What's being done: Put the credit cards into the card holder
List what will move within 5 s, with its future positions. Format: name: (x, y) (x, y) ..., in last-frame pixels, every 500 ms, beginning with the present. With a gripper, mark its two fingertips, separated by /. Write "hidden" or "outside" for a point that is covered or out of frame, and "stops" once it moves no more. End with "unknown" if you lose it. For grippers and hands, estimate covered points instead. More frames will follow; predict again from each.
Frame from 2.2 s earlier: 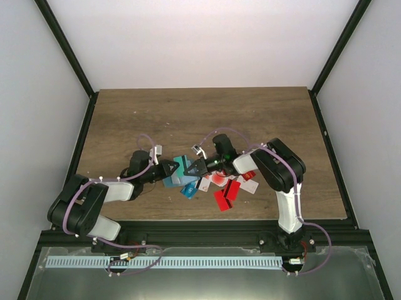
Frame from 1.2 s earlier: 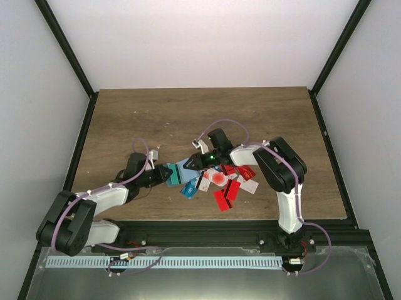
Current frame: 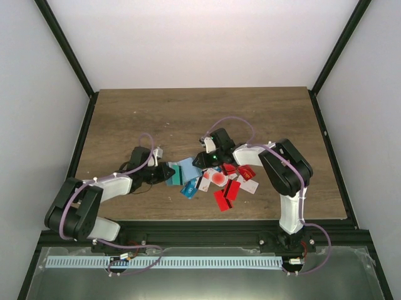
light blue card holder: (183, 171) (181, 172) (180, 172) (178, 172) (177, 172) (177, 173) (175, 173) (175, 173) (174, 174) (171, 174) (169, 174)
robot's right gripper: (193, 164)/(197, 164) (193, 168)/(197, 167) (193, 168)/(197, 167) (192, 170)/(195, 170) (192, 170)/(195, 170) (191, 171)/(195, 170) (189, 172)/(193, 171) stops

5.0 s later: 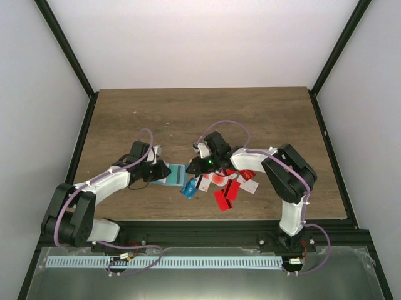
teal card with black stripe: (174, 174) (174, 174) (174, 174) (174, 174) (174, 174) (174, 174) (174, 174) (172, 173) (167, 173) (162, 175) (160, 175)
robot's left gripper: (168, 172)/(170, 171) (169, 174)/(170, 174) (170, 175)/(170, 175) (170, 175)/(170, 174) (170, 175)/(170, 174) (170, 174)/(170, 174) (170, 174)/(170, 174) (170, 174)/(170, 174) (166, 173)/(166, 173) (154, 168)/(155, 167) (151, 166)/(153, 165)
robot's right gripper: (187, 172)/(190, 171) (184, 171)/(187, 171) (182, 172)/(185, 172) (179, 175)/(183, 175) (179, 175)/(183, 175) (179, 175)/(183, 175) (177, 172)/(181, 173) (175, 172)/(179, 172) (168, 172)/(172, 172) (157, 171)/(162, 170) (154, 171)/(159, 170)

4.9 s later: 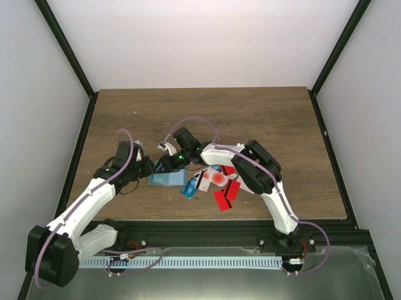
red card with black stripe: (223, 200) (223, 200) (223, 200) (223, 200) (224, 201) (232, 207) (232, 207) (233, 207) (233, 211) (233, 212) (230, 214)
red card with black stripe: (232, 189) (232, 189) (232, 189) (232, 189) (232, 190) (235, 193) (236, 193) (238, 194) (243, 193) stops
robot's left gripper: (151, 166)/(153, 165) (162, 166)/(166, 165) (195, 181)/(199, 182) (215, 187)/(219, 188) (219, 189)/(224, 190) (225, 198)/(230, 200) (225, 194)/(231, 198) (231, 193)/(237, 197) (238, 203)/(243, 207) (236, 204)/(241, 208) (235, 206)/(240, 210)
robot's right gripper: (154, 172)/(159, 171) (170, 169)/(177, 167) (214, 184)/(227, 183) (228, 190)/(240, 192) (232, 205)/(245, 208) (232, 219)/(245, 224) (234, 217)/(246, 222) (235, 215)/(247, 222) (235, 215)/(246, 223) (231, 216)/(240, 223) (231, 218)/(236, 223)

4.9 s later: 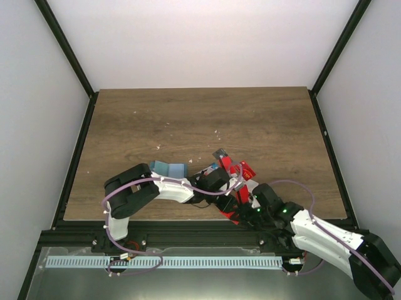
red card with black stripe: (231, 214) (227, 211) (225, 193) (214, 152) (204, 132) (199, 132) (194, 132) (189, 132) (168, 145) (164, 166) (163, 171)
robot's left gripper: (235, 205)/(240, 209) (234, 207)/(239, 211) (216, 174)/(222, 176) (182, 153)/(190, 152) (187, 144)/(192, 144) (187, 140)/(190, 140) (189, 139)/(191, 139) (190, 139)/(190, 139) (168, 151)/(169, 151) (164, 169)/(165, 169) (163, 176)/(163, 176)
robot's right gripper: (231, 217)/(237, 223) (232, 219)/(232, 219) (227, 201)/(227, 201) (214, 157)/(214, 157) (204, 141)/(204, 141) (197, 142)/(197, 142) (193, 143)/(193, 143) (193, 144)/(192, 145) (198, 154)/(202, 157) (199, 168)/(204, 170) (198, 172)/(203, 173)

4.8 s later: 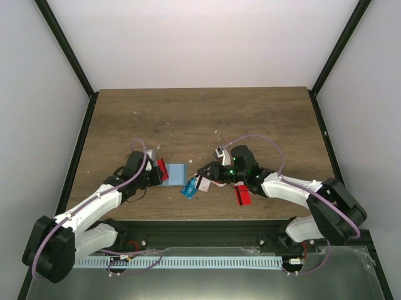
light blue card holder: (167, 174) (169, 175) (171, 175) (172, 176) (173, 176) (172, 176) (172, 176) (173, 178) stops
red card with black stripe: (162, 170) (164, 172) (165, 173) (166, 173) (167, 174) (166, 174) (166, 174) (168, 177) (170, 179) (172, 180) (175, 180)
robot's left gripper: (163, 174)/(163, 174) (164, 176)/(164, 176) (168, 176)/(169, 176) (166, 177)/(166, 177) (167, 177)/(167, 177) (166, 177)/(166, 177) (166, 178)/(167, 178) (170, 181)/(170, 181) (169, 184)/(169, 184) (171, 184)/(172, 184) (173, 184)/(173, 184)
robot's right gripper: (198, 171)/(203, 173) (198, 172)/(203, 174) (199, 173)/(204, 174) (199, 173)/(204, 175) (189, 163)/(194, 164) (187, 167)/(188, 167) (189, 170)/(189, 170) stops

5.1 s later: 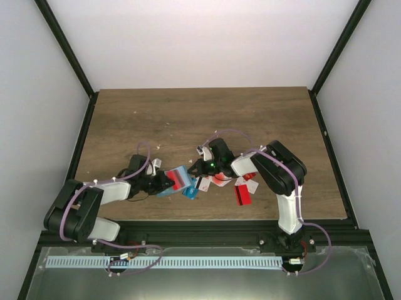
robot's left gripper: (174, 183)/(174, 183) (177, 182)/(178, 182) (174, 184)/(178, 181) (167, 187)/(177, 182) (163, 186)/(170, 183) (166, 185)/(167, 185) (169, 185)/(169, 185) stops
robot's right gripper: (188, 172)/(188, 172) (188, 172)/(188, 172) (187, 173)/(187, 173) (188, 174)/(189, 174) (187, 173)/(188, 173) (179, 180)/(182, 180) (178, 181)/(182, 182) (179, 181)/(183, 182) (180, 182)/(184, 183) (177, 182)/(181, 183) (176, 183)/(181, 184)

